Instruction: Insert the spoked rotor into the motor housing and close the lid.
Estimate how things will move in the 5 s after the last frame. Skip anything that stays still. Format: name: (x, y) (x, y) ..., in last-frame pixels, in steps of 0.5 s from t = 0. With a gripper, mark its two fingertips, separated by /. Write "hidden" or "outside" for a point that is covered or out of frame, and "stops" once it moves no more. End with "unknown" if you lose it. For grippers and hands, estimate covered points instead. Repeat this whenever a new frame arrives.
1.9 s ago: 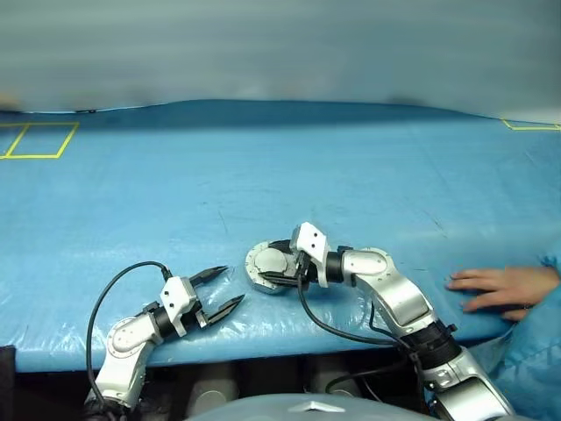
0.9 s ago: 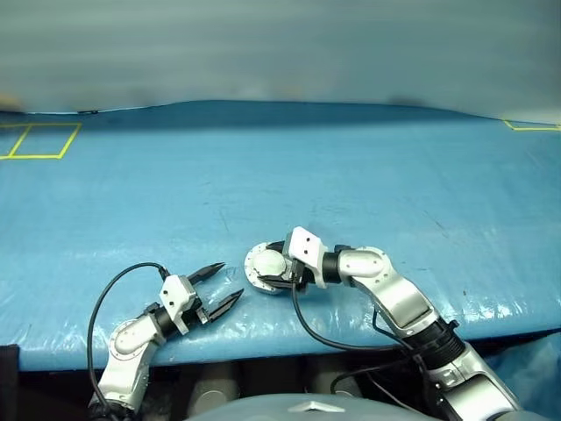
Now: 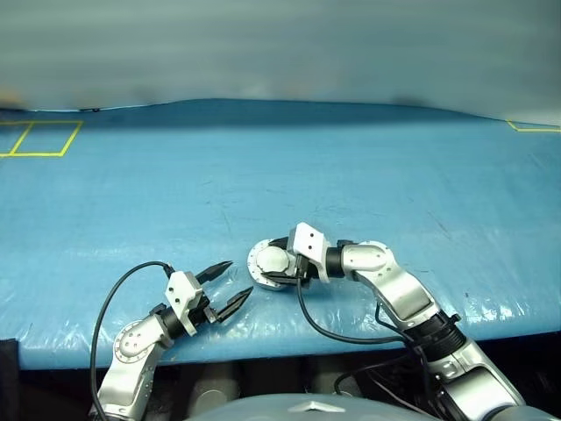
left gripper: (233, 261)/(253, 286) (233, 262)/(254, 286) (235, 263)/(255, 287) (238, 264)/(258, 289) (242, 261)/(263, 287) (243, 261)/(263, 287) (240, 265)/(261, 290) (239, 268)/(258, 294) (238, 269)/(257, 296) (235, 264)/(255, 288) (235, 256)/(254, 274)
right gripper: (268, 243)/(260, 274) (270, 242)/(263, 274) (273, 243)/(266, 273) (271, 241)/(266, 273) (274, 238)/(268, 268) (275, 236)/(268, 265) (274, 235)/(266, 263) stops

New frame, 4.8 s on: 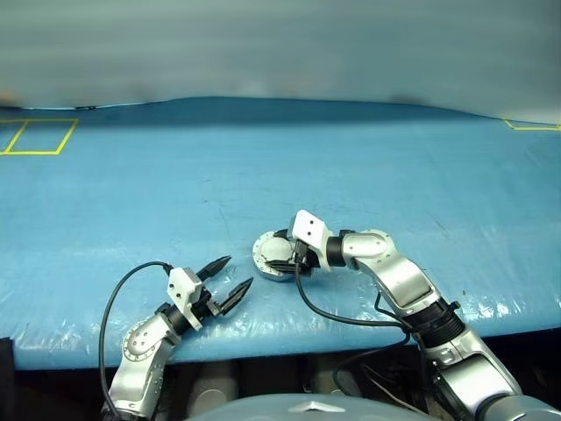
left gripper: (231, 256)/(253, 277) (242, 256)/(256, 269) (252, 255)/(258, 262) (256, 256)/(259, 260) (256, 258)/(259, 262) (257, 260)/(259, 263) (280, 279)/(282, 282) (282, 276)/(284, 280) (249, 257)/(251, 260) (244, 246)/(246, 250) (252, 245)/(255, 249)
right gripper: (273, 234)/(264, 262) (273, 234)/(263, 262) (273, 234)/(263, 262) (278, 232)/(266, 258) (290, 227)/(274, 248) (308, 234)/(288, 246) (288, 265)/(283, 261) stops

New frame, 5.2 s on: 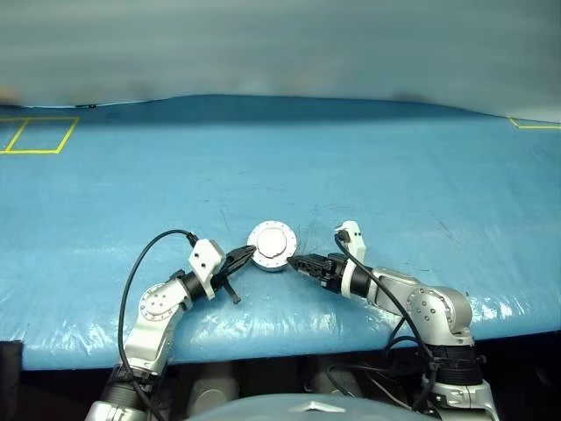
round silver lid: (272, 243) (270, 243) (266, 243) (263, 241) (267, 226) (274, 199) (253, 196) (240, 210) (242, 210) (208, 202) (205, 189)
silver motor housing: (272, 249) (270, 249) (266, 248) (263, 246) (267, 231) (274, 204) (253, 201) (241, 214) (243, 212) (209, 204) (206, 194)
left gripper: (254, 246)/(257, 249) (252, 249)/(253, 254) (250, 250)/(251, 255) (248, 249)/(249, 254) (242, 237)/(240, 241) (232, 220)/(225, 223) (230, 207)/(223, 215) (232, 201)/(227, 215) (237, 204)/(233, 216) (202, 195)/(202, 205) (199, 180)/(200, 189)
right gripper: (292, 265)/(287, 259) (291, 257)/(286, 250) (285, 253)/(280, 246) (282, 253)/(276, 245) (285, 239)/(280, 230) (291, 216)/(288, 205) (275, 214)/(270, 203) (264, 224)/(258, 214) (265, 217)/(260, 207) (279, 194)/(275, 187) (288, 193)/(285, 188)

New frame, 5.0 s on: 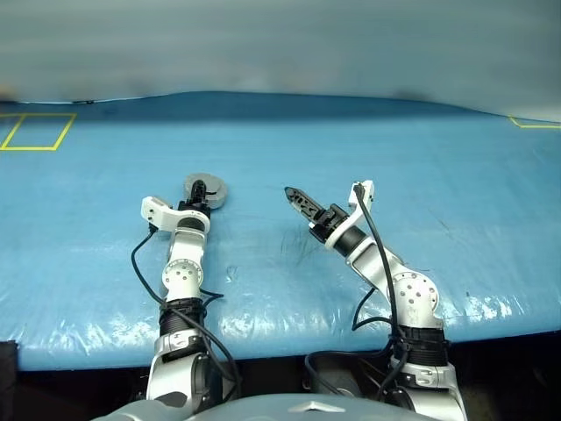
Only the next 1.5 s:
left gripper: (199, 180)/(200, 189) (217, 196)/(227, 212) (235, 212)/(254, 235) (245, 221)/(270, 249)
right gripper: (288, 193)/(285, 188) (306, 197)/(295, 202) (325, 201)/(304, 215) (335, 204)/(309, 225)

